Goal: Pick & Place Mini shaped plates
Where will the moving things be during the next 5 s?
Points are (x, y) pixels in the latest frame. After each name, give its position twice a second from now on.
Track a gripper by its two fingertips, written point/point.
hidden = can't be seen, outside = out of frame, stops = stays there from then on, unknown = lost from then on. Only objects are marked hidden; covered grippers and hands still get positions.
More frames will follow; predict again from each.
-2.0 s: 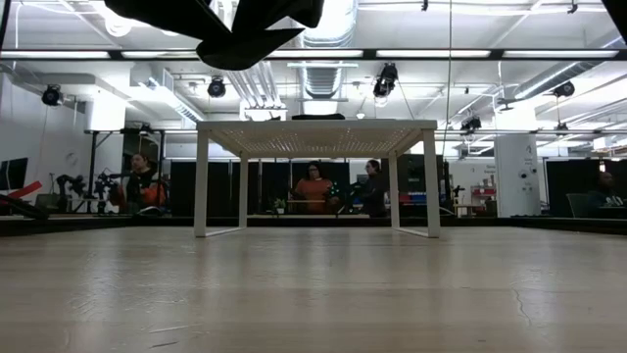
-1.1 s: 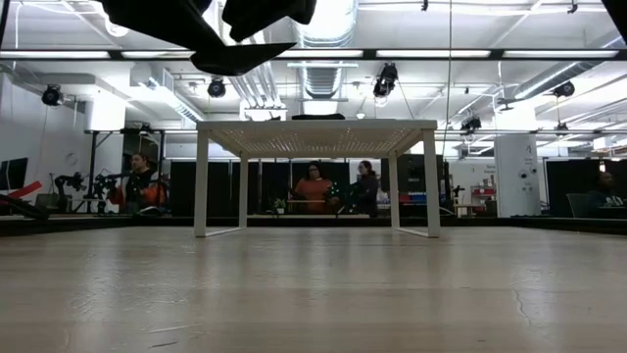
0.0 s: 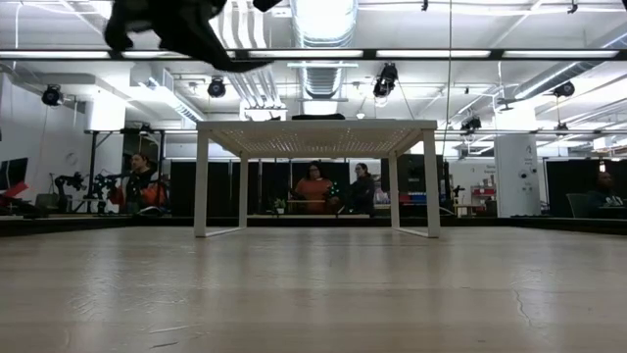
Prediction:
dark shaped mini plate: (238, 65) (245, 98) (253, 118) (255, 118) (257, 118) stops
robot's left gripper: (224, 60)/(224, 60) (229, 95)/(229, 95) (244, 116)/(244, 116) (253, 113)/(253, 113) (255, 114)/(254, 115) (257, 103)/(252, 106) (242, 103)/(238, 105) (243, 113)/(242, 114) (242, 111)/(242, 111) (245, 109)/(245, 110) (246, 113)/(243, 115)
robot's right gripper: outside/(263, 8) outside/(259, 8) outside/(254, 4) (255, 3)/(257, 10) (256, 6)/(257, 12) (256, 6)/(257, 12) (255, 9)/(257, 14) (255, 9)/(257, 14) (261, 10)/(262, 14) outside outside

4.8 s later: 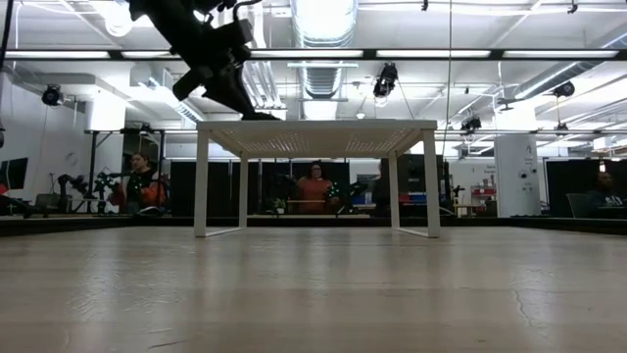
robot's left gripper: (248, 110)/(247, 110) (241, 107)/(237, 111) (224, 39)/(223, 39) (193, 18)/(193, 18) (178, 14)/(178, 13) (171, 37)/(171, 37) (164, 63)/(164, 63) (164, 90)/(164, 90) (163, 110)/(163, 110) (163, 117)/(163, 117) (163, 118)/(162, 118)
robot's right gripper: outside outside outside outside outside (460, 30)/(460, 30) (495, 50)/(495, 50) (508, 65)/(508, 65) (507, 77)/(507, 78) stops

